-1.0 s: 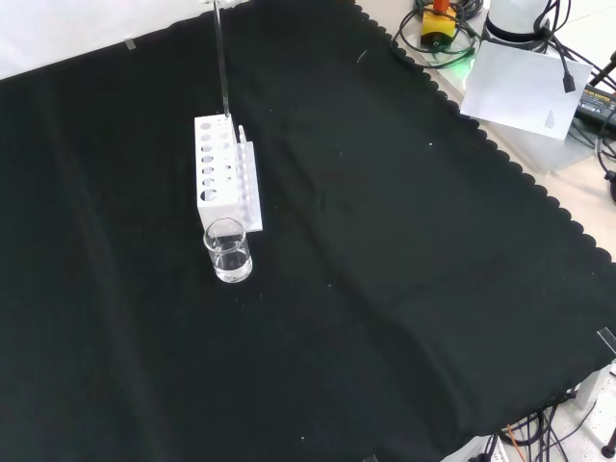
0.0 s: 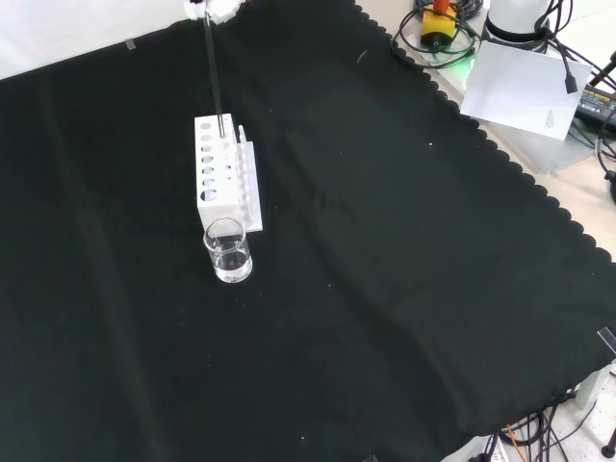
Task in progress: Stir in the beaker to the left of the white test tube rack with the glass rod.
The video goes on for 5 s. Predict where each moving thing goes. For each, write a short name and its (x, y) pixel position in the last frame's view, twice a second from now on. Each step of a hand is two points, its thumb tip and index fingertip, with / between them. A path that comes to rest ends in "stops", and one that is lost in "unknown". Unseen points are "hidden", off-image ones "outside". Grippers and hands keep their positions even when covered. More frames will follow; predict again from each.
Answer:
glass rod: (214, 70) (215, 105) (215, 135) (212, 156) (210, 178) (210, 202) (208, 215) (220, 209) (224, 212) (214, 211) (220, 208)
white five-fingered robot hand: (215, 14)/(198, 12) (215, 50)/(199, 48) (214, 80)/(198, 80) (211, 103)/(195, 106) (208, 126)/(191, 131) (206, 156)/(190, 161) (204, 170)/(188, 176) (218, 162)/(202, 167) (223, 166)/(207, 171) (213, 165)/(196, 171) (218, 163)/(201, 169)

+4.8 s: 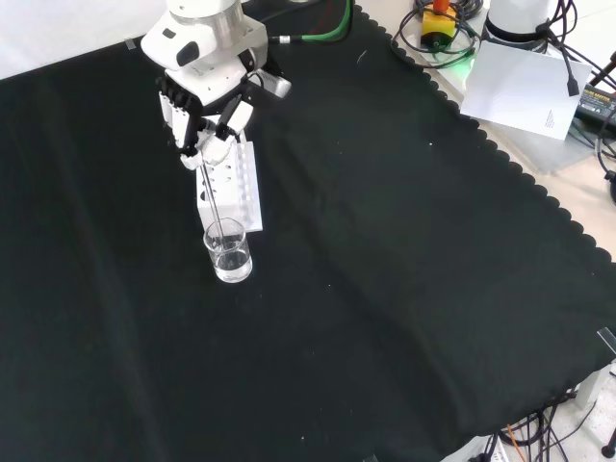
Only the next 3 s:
glass rod: (213, 203) (230, 217) (229, 215) (227, 214) (224, 210) (219, 203) (216, 199)
white five-fingered robot hand: (210, 156)/(193, 162) (229, 174)/(213, 180) (227, 173)/(211, 179) (225, 171)/(209, 177) (222, 167)/(206, 172) (216, 157)/(200, 162) (213, 151)/(196, 156)

